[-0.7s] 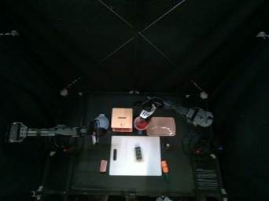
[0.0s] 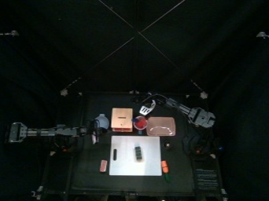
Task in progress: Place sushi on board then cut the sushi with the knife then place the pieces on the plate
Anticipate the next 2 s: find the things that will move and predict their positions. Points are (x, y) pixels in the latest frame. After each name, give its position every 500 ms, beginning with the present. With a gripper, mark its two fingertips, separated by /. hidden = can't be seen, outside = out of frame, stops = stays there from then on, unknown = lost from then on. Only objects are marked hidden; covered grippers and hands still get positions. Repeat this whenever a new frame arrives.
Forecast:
red plastic knife: (142, 121) (144, 121) (135, 138) (135, 144) (136, 146)
left gripper: (107, 132)/(107, 130) (106, 133)/(106, 130) (109, 137)/(109, 130) (117, 144)/(117, 134) (122, 148)/(123, 138)
right gripper: (144, 116)/(145, 117) (148, 119)/(149, 120) (141, 137)/(141, 139) (142, 143)/(142, 144) (143, 145)/(143, 146)

